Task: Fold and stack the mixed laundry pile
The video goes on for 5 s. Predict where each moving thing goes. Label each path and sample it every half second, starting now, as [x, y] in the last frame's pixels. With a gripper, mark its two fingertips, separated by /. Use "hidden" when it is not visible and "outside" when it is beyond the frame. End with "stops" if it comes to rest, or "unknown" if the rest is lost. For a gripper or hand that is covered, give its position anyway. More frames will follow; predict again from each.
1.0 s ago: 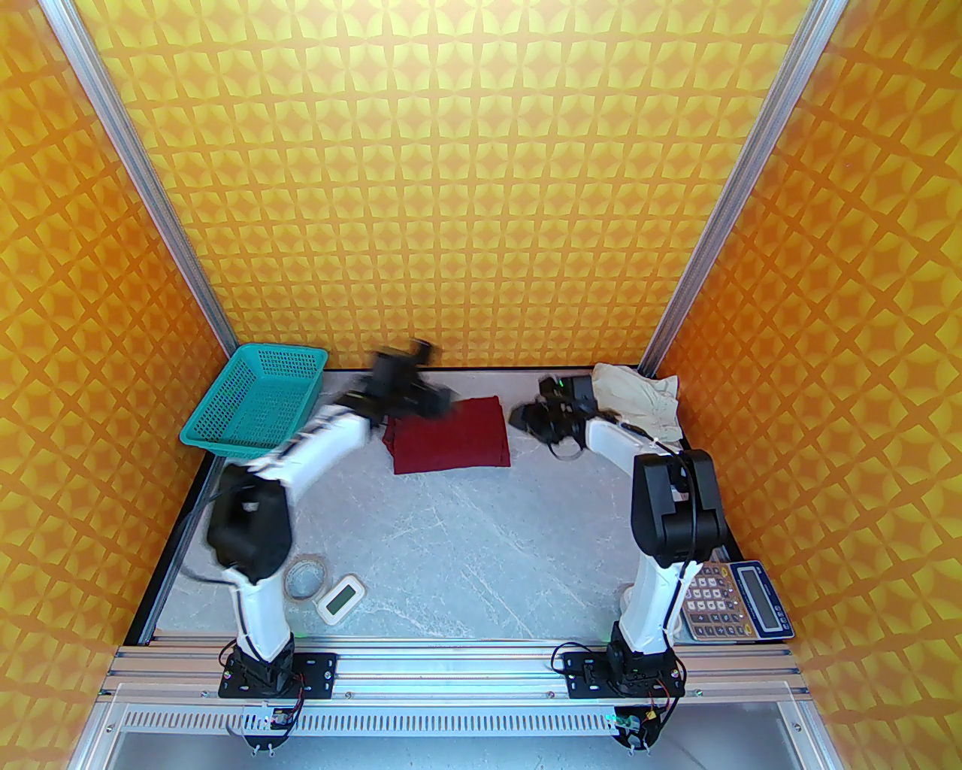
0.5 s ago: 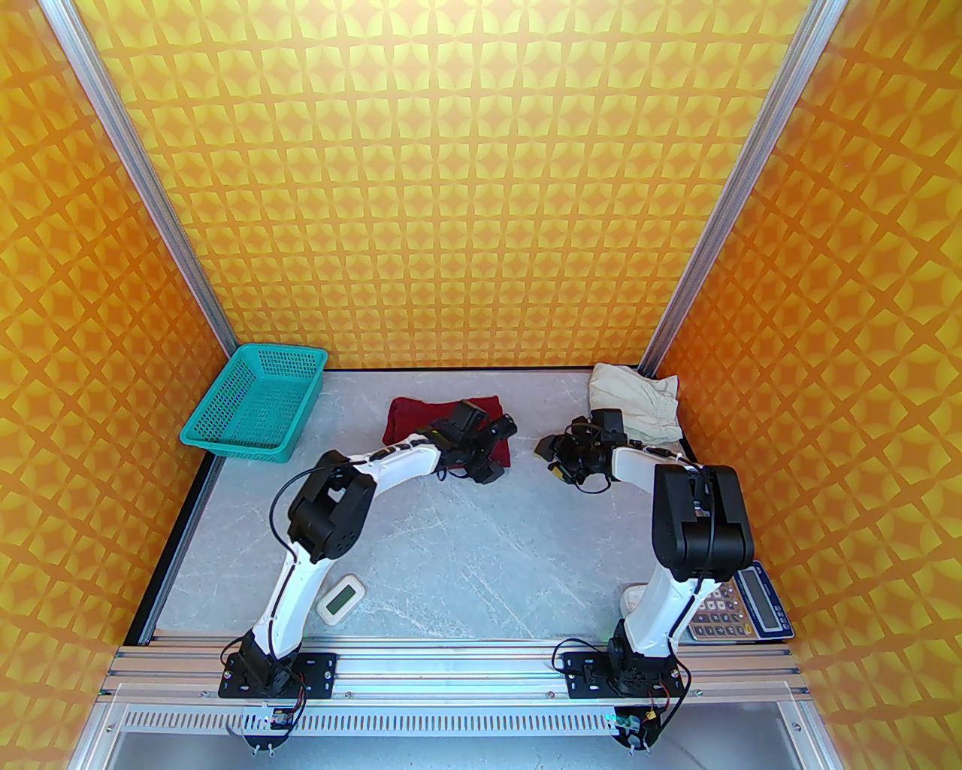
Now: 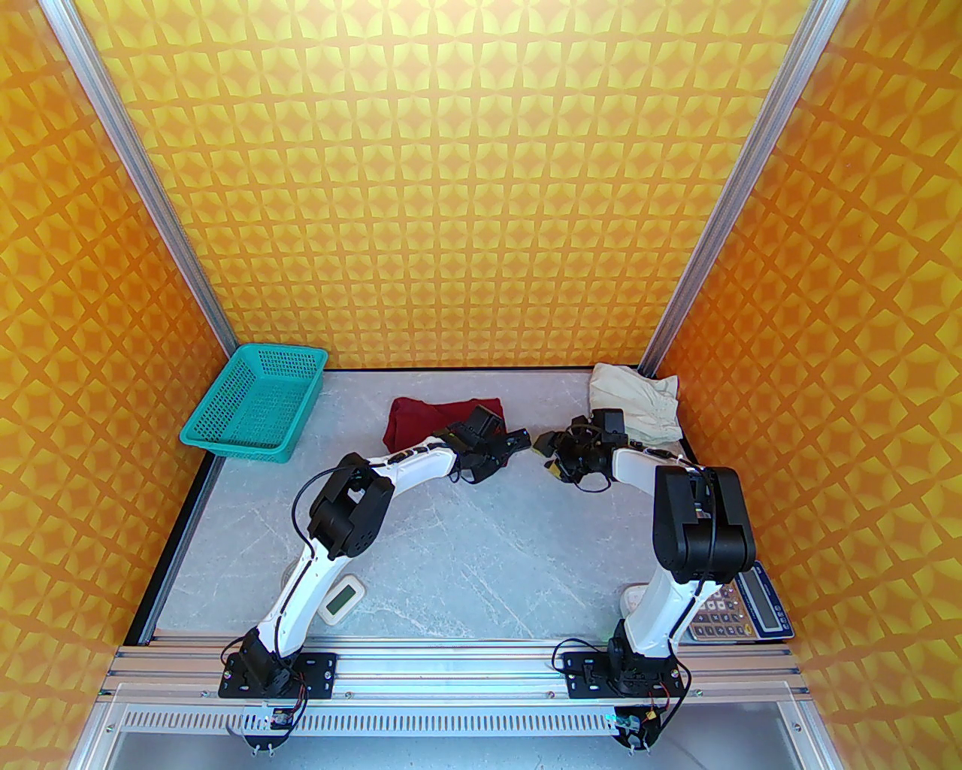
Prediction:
dark red folded garment: [448, 435] [447, 434] [446, 433] [471, 430] [536, 423] [596, 417] [626, 417] [637, 418] stops
left gripper: [487, 463]/[481, 436] [484, 457]/[476, 436] [479, 452]/[468, 435] [469, 461]/[453, 439] [454, 474]/[427, 445] [441, 485]/[405, 450] [447, 476]/[409, 443] [434, 465]/[394, 438] [380, 468]/[329, 455] [342, 470]/[286, 466] [330, 469]/[274, 470]
right gripper: [547, 465]/[538, 439] [522, 462]/[519, 430] [498, 456]/[500, 430] [513, 436]/[515, 424] [562, 409]/[565, 400] [610, 386]/[615, 380] [647, 391]/[657, 386] [610, 414]/[666, 417] [592, 435]/[650, 438] [582, 444]/[640, 447] [578, 448]/[636, 453]

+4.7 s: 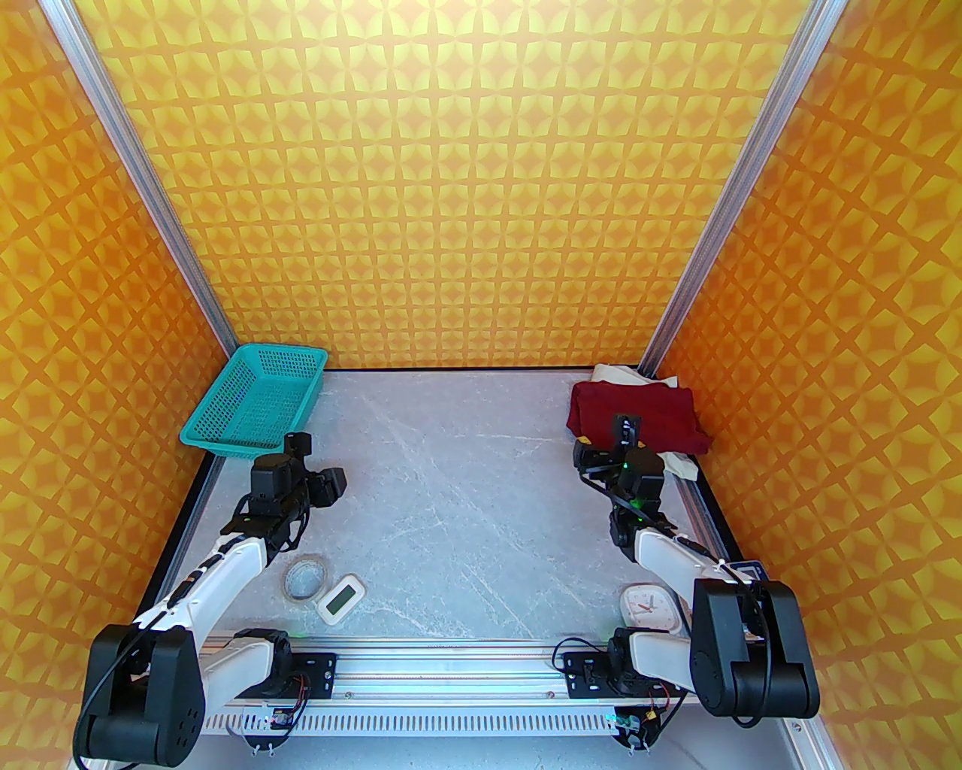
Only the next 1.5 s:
left gripper: [337, 471]/[281, 468] [325, 469]/[269, 471] [308, 467]/[252, 477] [301, 471]/[243, 484]
right gripper: [582, 439]/[640, 444] [575, 454]/[634, 459] [563, 454]/[621, 457] [556, 457]/[615, 459]

